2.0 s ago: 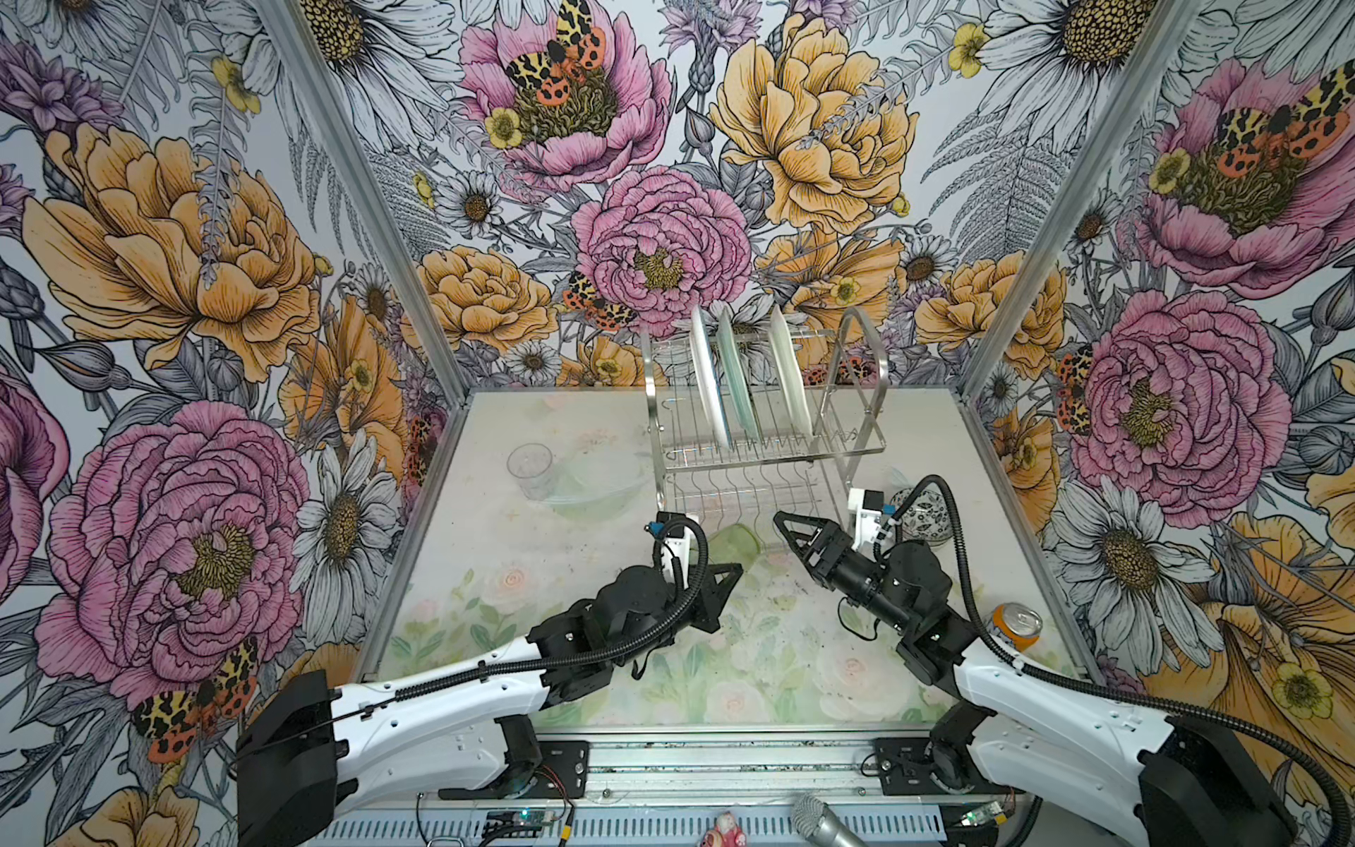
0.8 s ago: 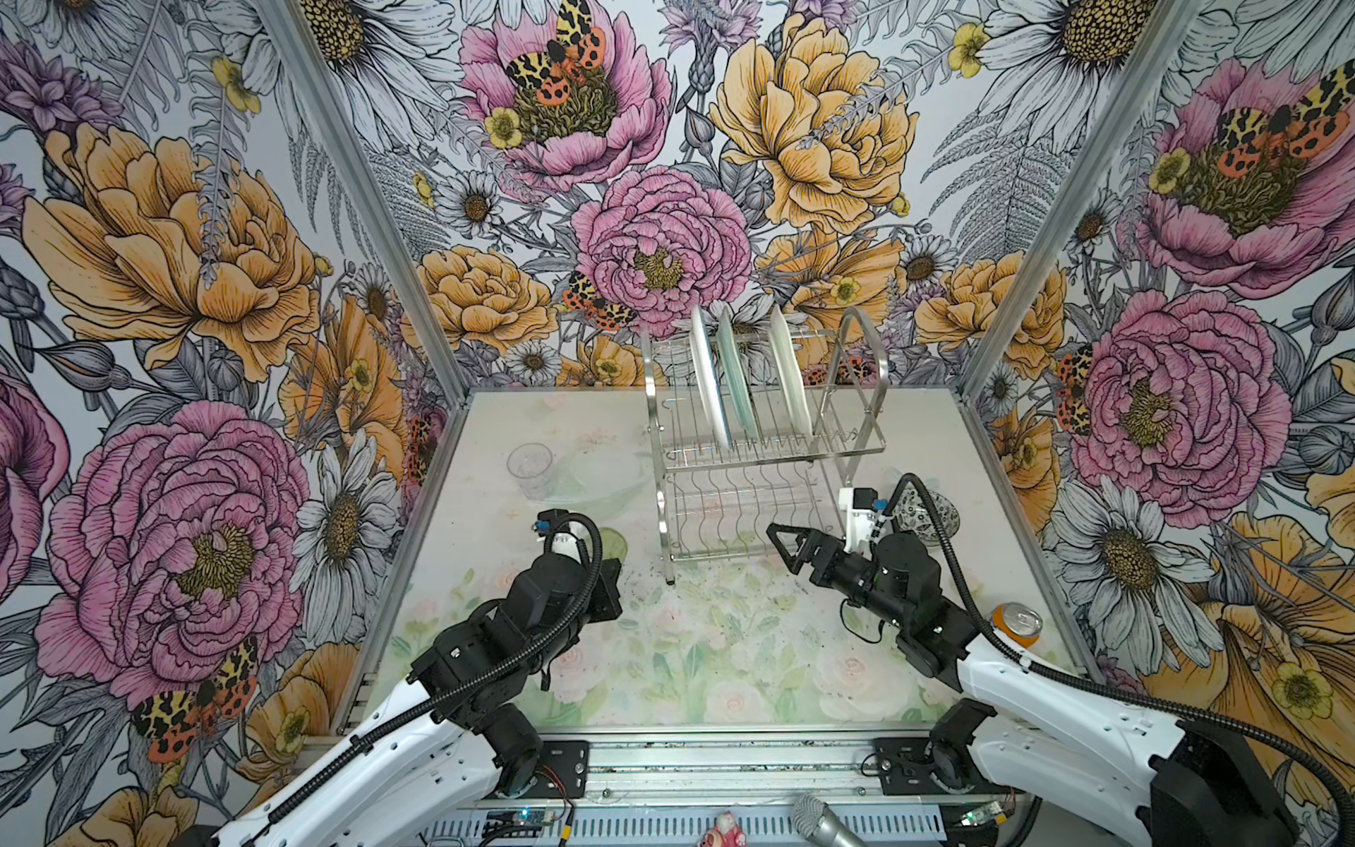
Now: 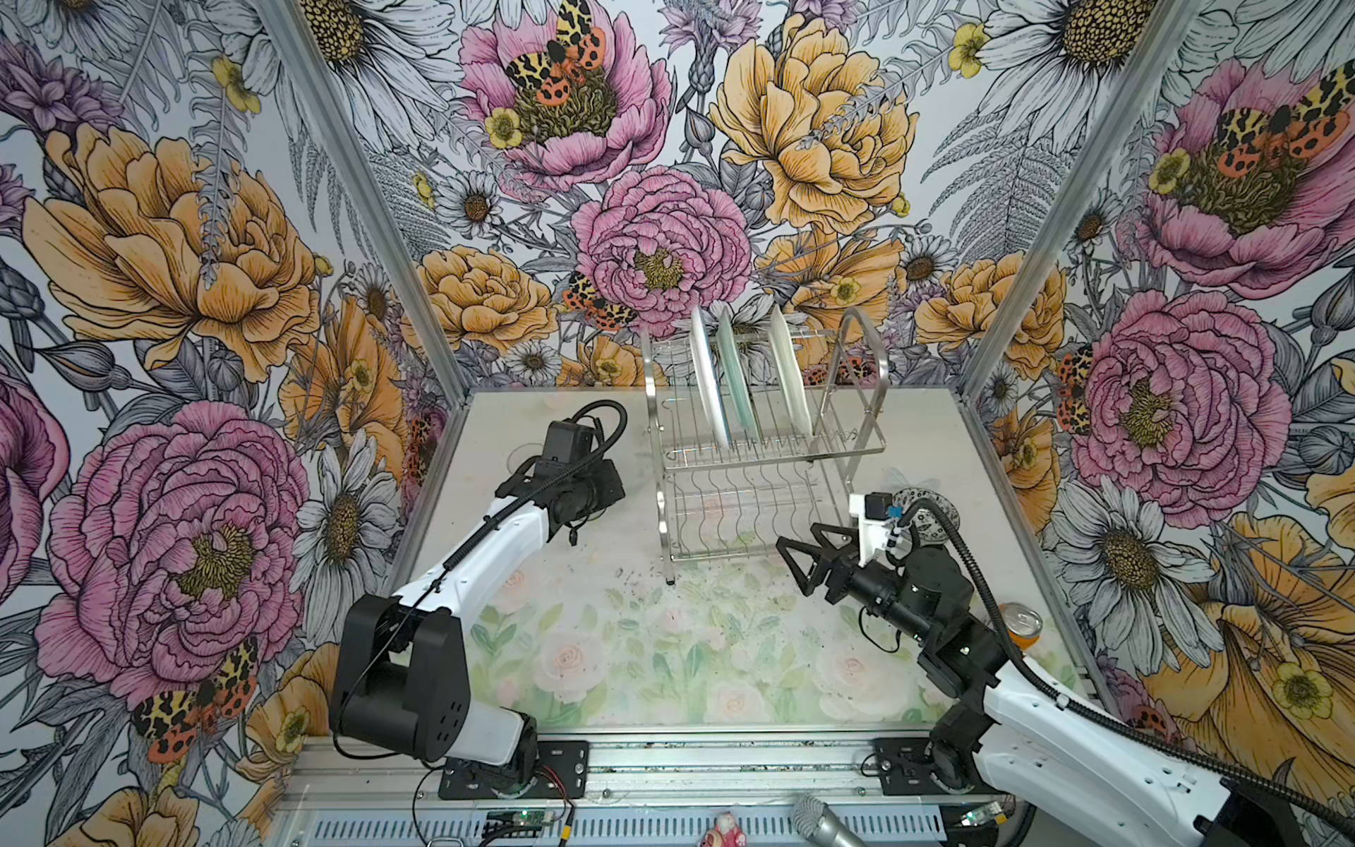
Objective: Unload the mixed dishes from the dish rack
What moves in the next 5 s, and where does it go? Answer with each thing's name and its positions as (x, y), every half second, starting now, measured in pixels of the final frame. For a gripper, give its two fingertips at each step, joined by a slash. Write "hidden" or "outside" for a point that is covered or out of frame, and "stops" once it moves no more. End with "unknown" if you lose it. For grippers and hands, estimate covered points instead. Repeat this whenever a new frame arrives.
green translucent cup: (586, 493) (582, 473) (589, 467) stops
robot's left gripper: (611, 486)/(614, 485) (605, 457)/(607, 456) (610, 470)/(613, 469) (591, 458)/(637, 445) (575, 454)/(624, 440) (553, 476)/(607, 460) (551, 490)/(605, 473) (544, 488)/(599, 473) (552, 495)/(605, 482) stops
robot's right gripper: (778, 542)/(811, 528) (781, 549)/(816, 531) (784, 554)/(820, 538) (779, 565)/(813, 548) (794, 567)/(825, 551) (795, 573)/(830, 554) (791, 543)/(830, 520) (796, 479)/(850, 452) (792, 413)/(850, 394) (784, 407)/(823, 391) (780, 406)/(812, 392)

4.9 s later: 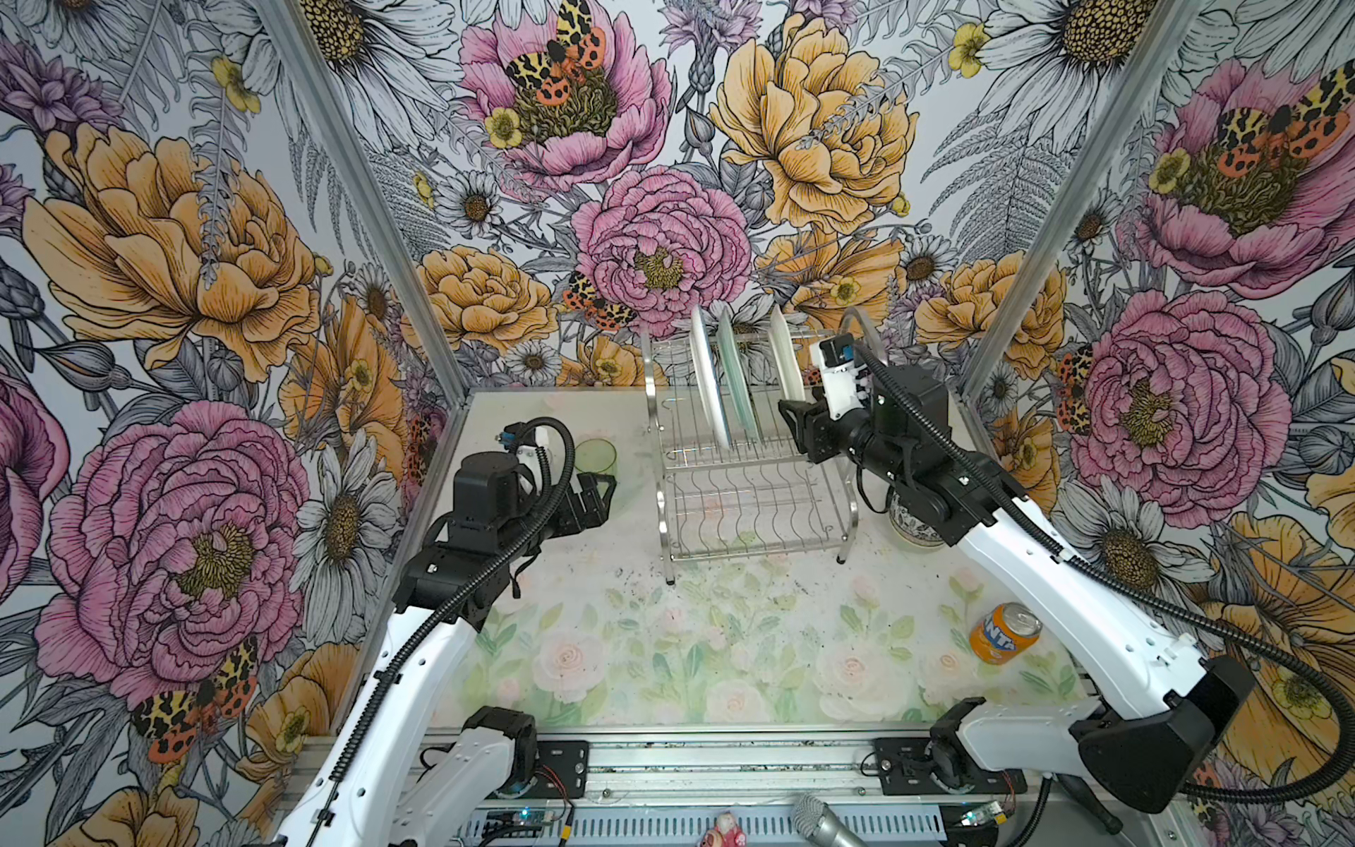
cream plate with dark floral motif: (788, 373) (793, 369) (798, 365) (804, 360) (808, 358) (816, 356) (823, 355) (823, 366) (811, 396) (812, 418) (805, 460)
robot's right gripper: (781, 405)/(814, 391) (784, 397)/(811, 388) (783, 395)/(802, 389) (793, 388)/(803, 384) (799, 388)/(806, 386) (807, 393)/(814, 390) (815, 390)/(823, 387) (824, 394)/(831, 389) (818, 444)/(824, 438) (813, 468)/(819, 460) (816, 508)/(821, 500)

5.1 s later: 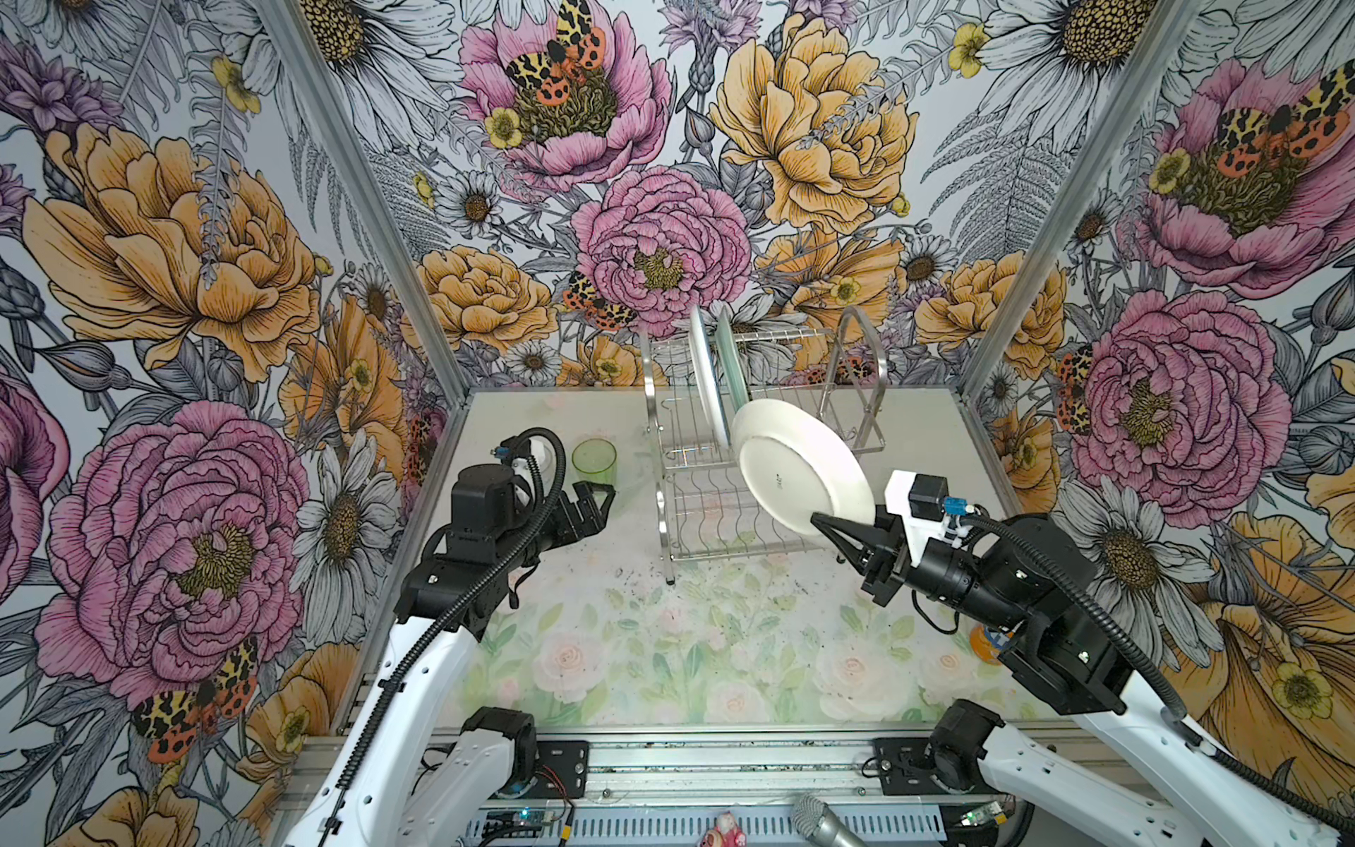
cream plate with dark floral motif: (802, 470) (779, 506) (728, 548) (704, 558) (686, 560) (673, 558) (660, 556) (655, 554) (653, 545) (642, 540) (607, 533)
robot's left gripper: (565, 507)/(612, 491) (564, 506)/(611, 490) (566, 512)/(610, 492) (595, 546)/(629, 515) (604, 548)/(630, 506) (612, 557)/(634, 514) (619, 556)/(634, 520) (628, 548)/(632, 537) (628, 556)/(631, 548) (619, 549)/(621, 541) (583, 544)/(585, 536)
robot's right gripper: (813, 515)/(817, 507) (790, 547)/(794, 539) (742, 583)/(746, 575) (719, 592)/(723, 584) (708, 591)/(711, 583) (682, 603)/(685, 594) (662, 593)/(665, 584) (660, 584)/(662, 576) (661, 589)/(667, 571) (664, 592)/(689, 548) (707, 565)/(748, 521)

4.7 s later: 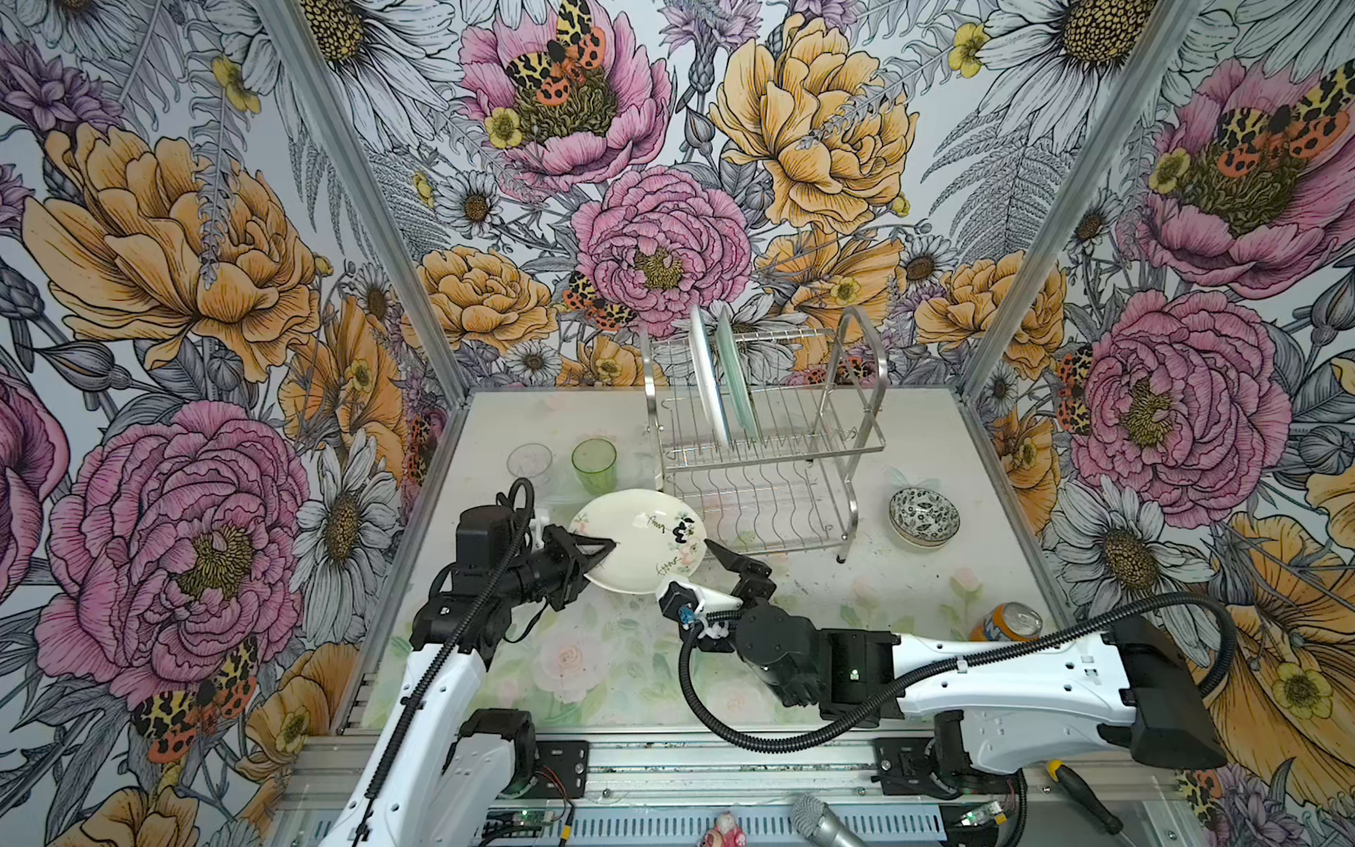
cream plate with dark floral motif: (637, 540) (586, 528) (552, 532) (544, 547) (555, 546) stops
robot's left gripper: (610, 551)/(613, 543) (554, 535)/(555, 528) (531, 551)/(534, 543) (524, 566)/(528, 558) (519, 570)/(535, 542) (517, 573)/(536, 541) (511, 577)/(538, 531) (516, 558)/(545, 516) (544, 520)/(582, 486) stops
robot's right gripper: (678, 588)/(709, 542) (726, 553)/(771, 512) (739, 537)/(785, 500) (739, 537)/(785, 502) (737, 541)/(781, 507) (743, 539)/(787, 506) (746, 538)/(790, 506) (741, 522)/(784, 490) (742, 471)/(787, 447) (748, 427)/(792, 411) (738, 418)/(780, 404)

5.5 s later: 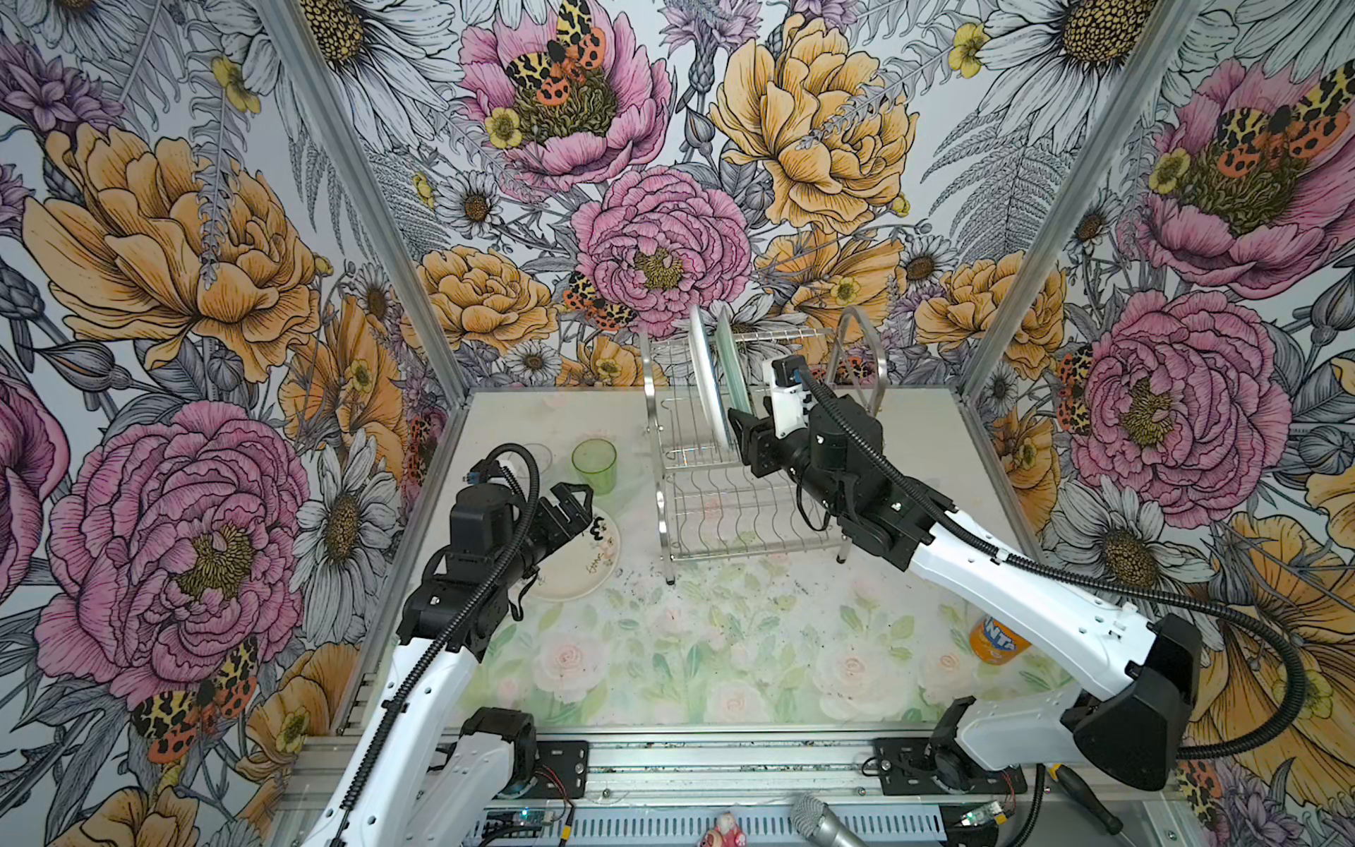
mint green plate: (735, 377) (737, 375) (742, 368) (748, 362) (749, 360) (749, 362) (749, 364) (755, 363) (763, 361) stops
robot's right gripper: (731, 412)/(765, 401) (734, 410)/(756, 402) (739, 404)/(749, 400) (746, 394)/(753, 391) (746, 393)/(753, 391) (746, 394)/(753, 392) (748, 398)/(755, 395) (751, 399)/(758, 396) (752, 393)/(759, 391) (769, 381)/(776, 378) (772, 381)/(778, 379)

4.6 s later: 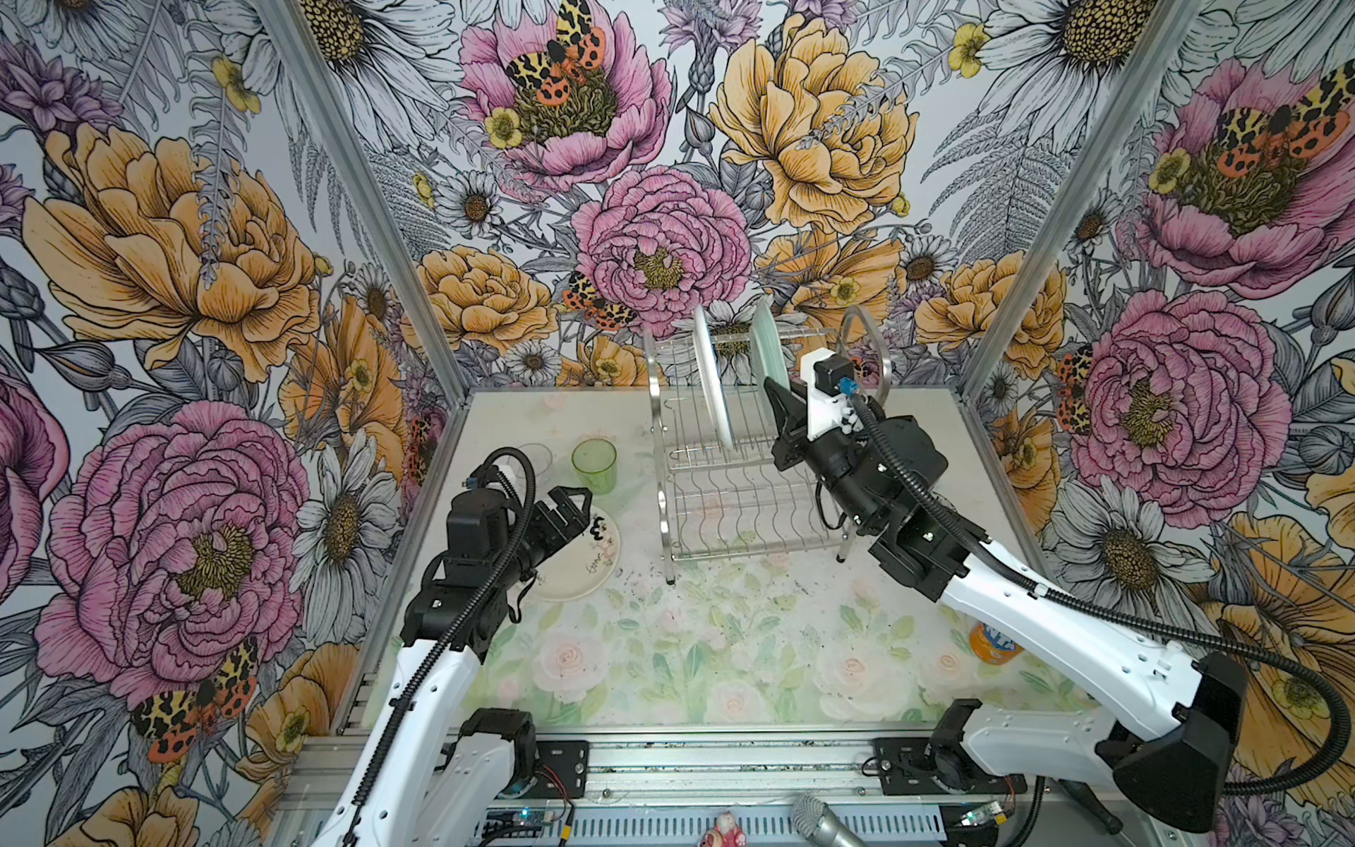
mint green plate: (771, 360) (773, 362) (788, 352) (807, 349) (799, 372) (764, 417) (729, 463) (713, 487) (701, 507) (685, 532) (667, 550)
robot's right gripper: (770, 379)/(777, 377) (774, 380)/(780, 378) (788, 375)/(795, 372) (798, 376)/(804, 373) (823, 396)/(829, 391) (774, 465)/(779, 458) (747, 504)/(751, 497) (737, 524)/(741, 516) (725, 547)/(729, 539) (696, 567)/(699, 560) (674, 581)/(677, 574)

